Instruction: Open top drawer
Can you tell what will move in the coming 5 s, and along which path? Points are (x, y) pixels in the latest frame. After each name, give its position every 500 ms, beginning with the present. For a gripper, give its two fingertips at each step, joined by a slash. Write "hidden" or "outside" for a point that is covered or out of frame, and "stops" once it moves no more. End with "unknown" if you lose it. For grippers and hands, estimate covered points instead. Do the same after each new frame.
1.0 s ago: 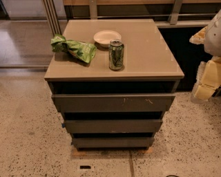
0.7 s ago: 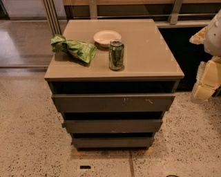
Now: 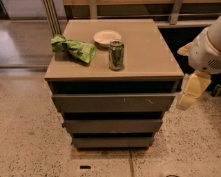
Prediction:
robot gripper: (178, 52)/(181, 108) (164, 65)/(166, 115) (154, 80)/(153, 122) (154, 83)/(154, 125) (152, 85)/(152, 126) (149, 87)/(149, 125) (145, 88)/(146, 124) (145, 89)/(145, 125) (145, 91)/(145, 126) (146, 93)/(146, 128) (146, 95)/(148, 131)

